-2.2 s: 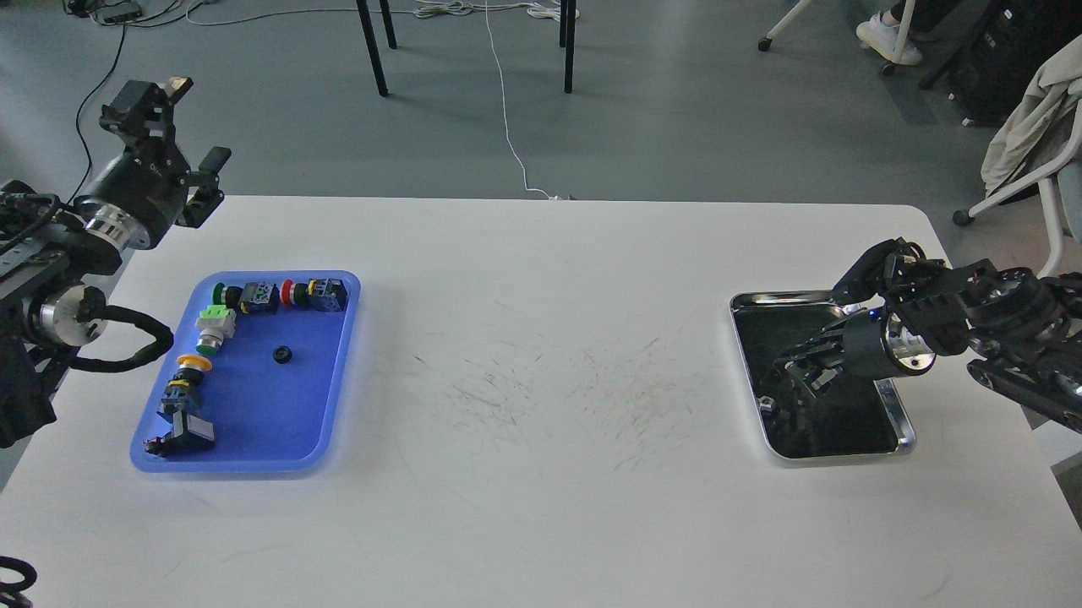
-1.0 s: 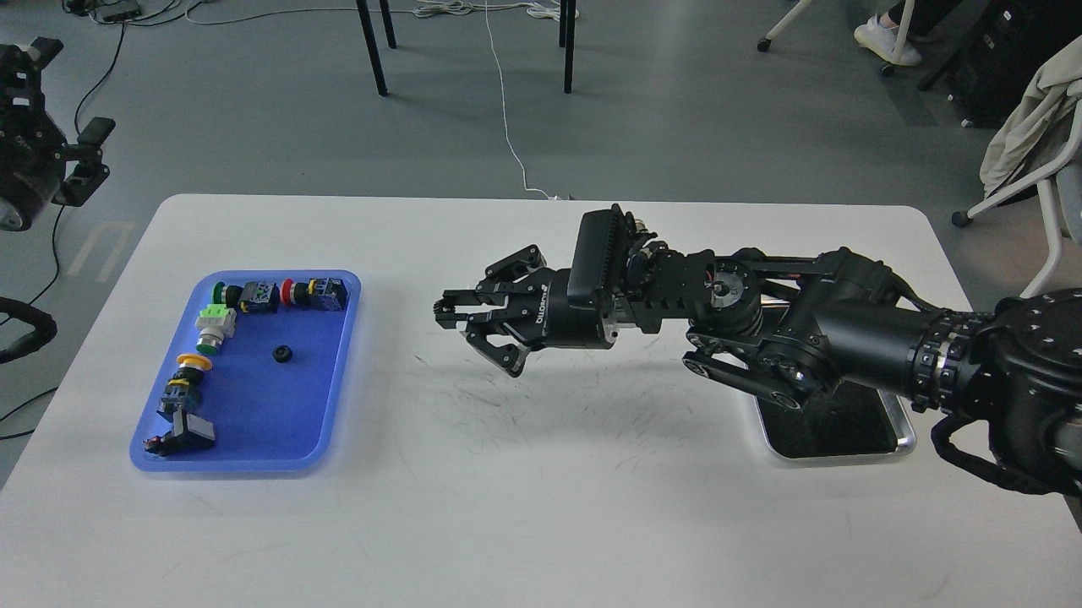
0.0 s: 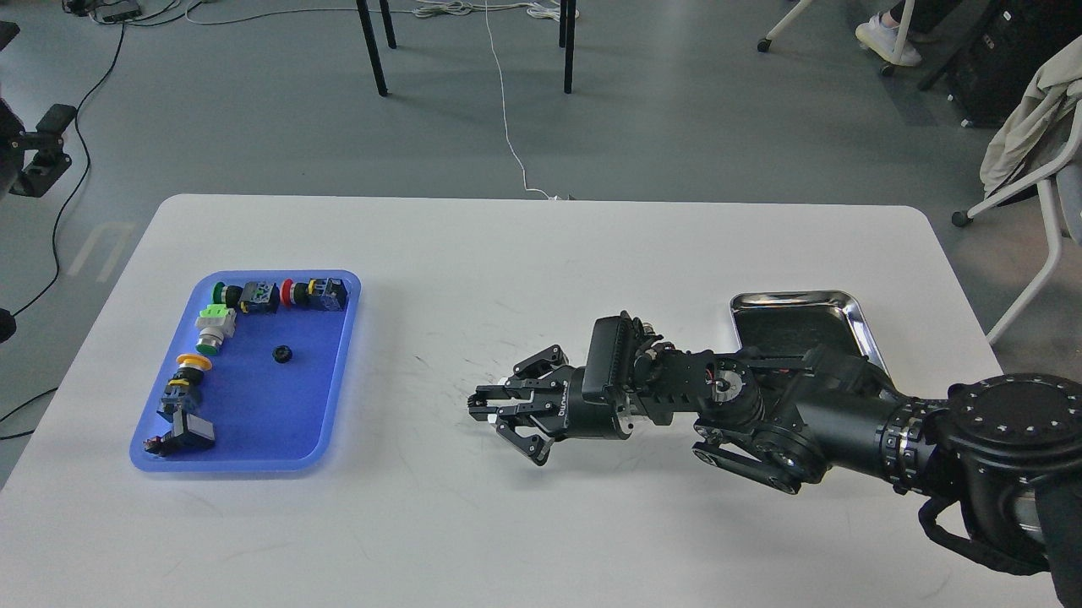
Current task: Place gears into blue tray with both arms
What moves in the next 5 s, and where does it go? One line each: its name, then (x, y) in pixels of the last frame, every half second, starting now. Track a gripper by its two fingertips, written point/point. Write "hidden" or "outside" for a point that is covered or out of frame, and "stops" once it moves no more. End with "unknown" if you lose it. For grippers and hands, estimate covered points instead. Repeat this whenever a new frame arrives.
robot's left gripper: (4, 33)/(60, 108) (2, 31)/(59, 106) outside/(52, 105) outside/(54, 108) (106, 38)/(136, 112) (253, 185)/(216, 198) (261, 284)/(213, 264) (350, 393)/(324, 319) (449, 416)/(429, 345) (502, 424)/(481, 366) (505, 418)/(487, 374)
robot's right gripper: (477, 407)/(477, 406) (492, 427)/(494, 418) (477, 413)/(498, 364) (462, 256)/(506, 227) (688, 62)/(728, 83) (834, 92)/(850, 140) (856, 119)/(866, 170) (872, 128)/(876, 182) (882, 137)/(881, 193) (892, 135)/(891, 192) (893, 136)/(892, 192)

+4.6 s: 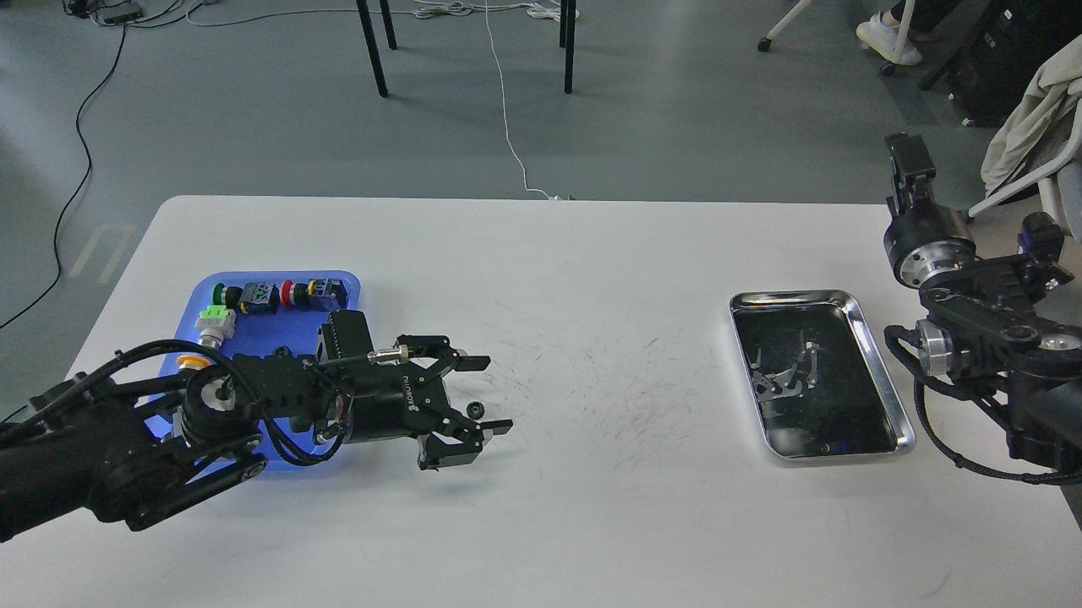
small black gear: (477, 410) (477, 410) (477, 410) (477, 410) (477, 411) (476, 412) (458, 402) (373, 343) (289, 359) (286, 383) (274, 387)
robot's left gripper: (507, 425)/(486, 369) (501, 419)/(484, 379) (494, 420)/(478, 386) (489, 419)/(476, 392) (485, 421)/(474, 400) (483, 423)/(476, 408) (471, 415)/(468, 410) (410, 345)/(408, 341) (297, 354)/(294, 350) (292, 388)/(288, 381) (280, 392)/(273, 382)

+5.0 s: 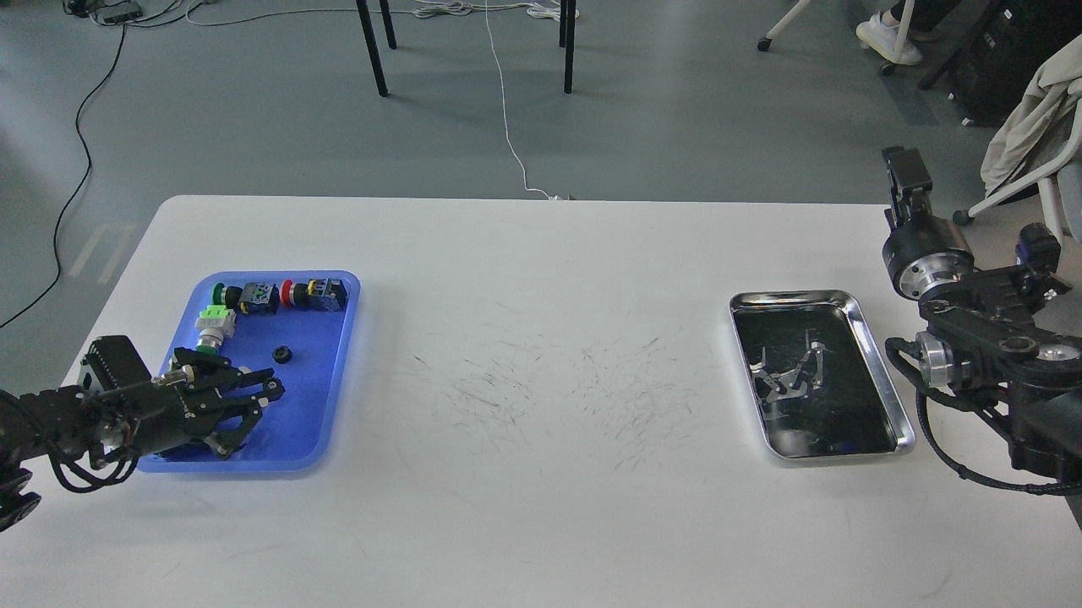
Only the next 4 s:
robot's left gripper: (280, 393)/(273, 381) (271, 410)/(244, 369) (233, 233)/(188, 204) (323, 100)/(284, 112) (347, 27)/(334, 82) (370, 20)/(381, 88) (347, 57)/(364, 125) (334, 76)/(352, 142) (310, 81)/(339, 146)
robot's right gripper: (889, 149)/(890, 204) (889, 149)/(889, 204) (888, 151)/(889, 206) (888, 140)/(888, 196) (876, 117)/(869, 176) (877, 90)/(859, 155) (879, 79)/(847, 148) (870, 60)/(833, 130) (881, 58)/(840, 128)

